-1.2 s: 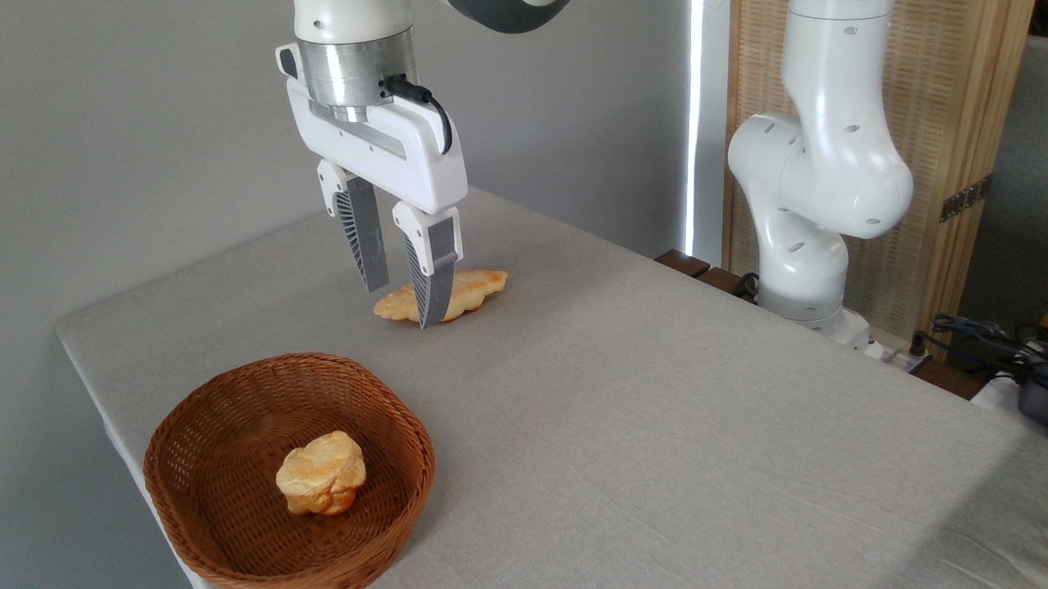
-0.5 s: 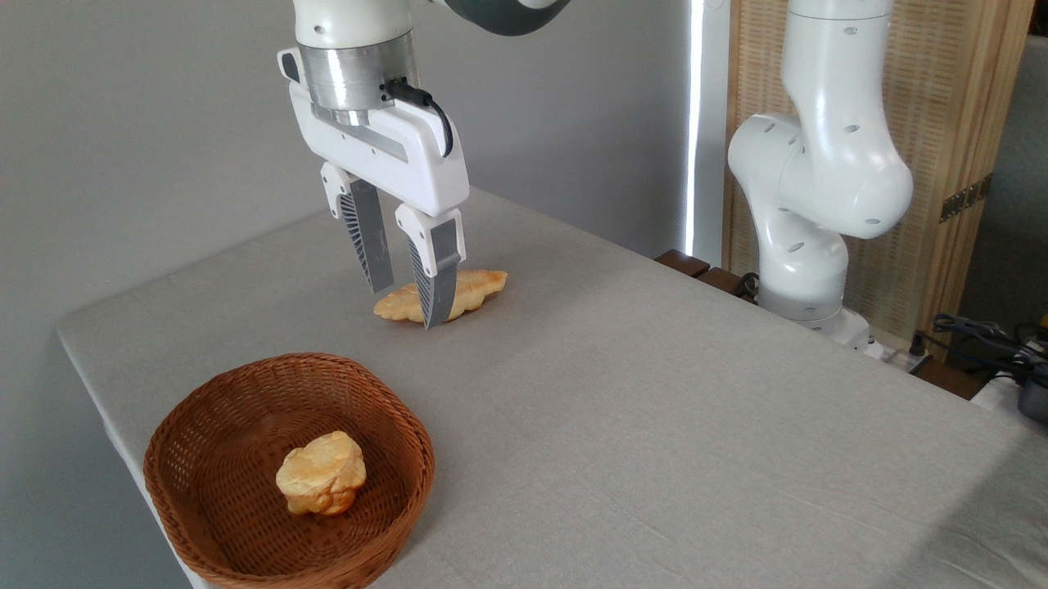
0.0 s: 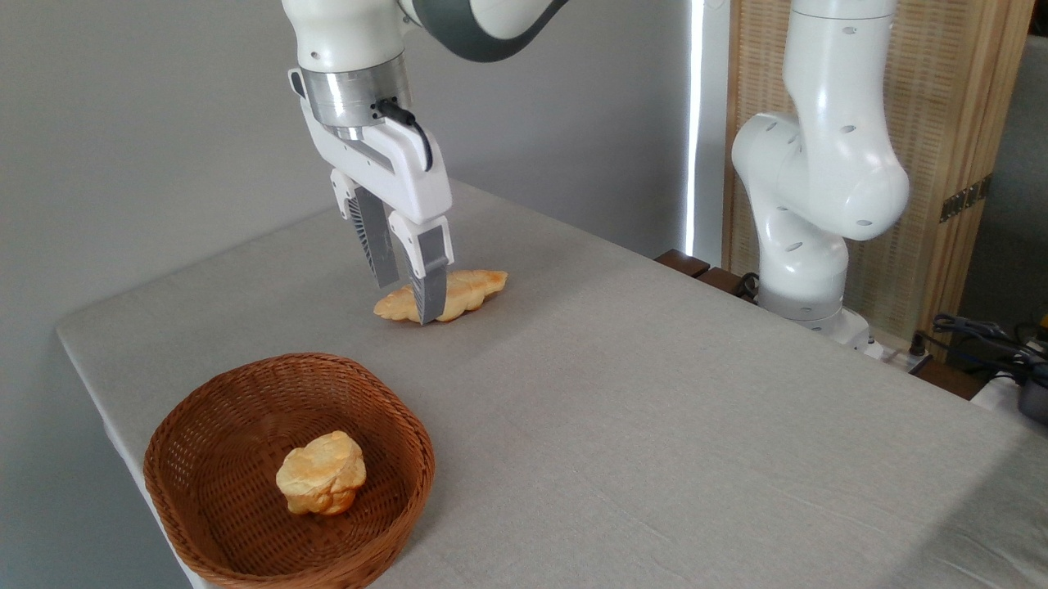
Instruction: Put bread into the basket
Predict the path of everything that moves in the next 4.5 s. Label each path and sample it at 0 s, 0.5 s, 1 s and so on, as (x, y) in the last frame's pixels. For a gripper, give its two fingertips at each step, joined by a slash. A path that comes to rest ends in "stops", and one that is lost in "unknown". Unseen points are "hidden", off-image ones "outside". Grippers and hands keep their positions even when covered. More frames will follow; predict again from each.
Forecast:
long braided bread: (440, 296) (440, 296) (440, 296) (440, 296) (439, 295) (436, 295) (404, 283) (343, 299) (285, 376) (255, 429)
robot gripper: (388, 286)/(431, 322) (408, 280)/(441, 313) (427, 275)/(451, 306) (438, 278)/(458, 308) (441, 291)/(458, 315) (438, 290)/(453, 308) (407, 273)/(423, 292) (345, 282)/(368, 308) (290, 352)/(317, 389) (267, 371)/(308, 417)

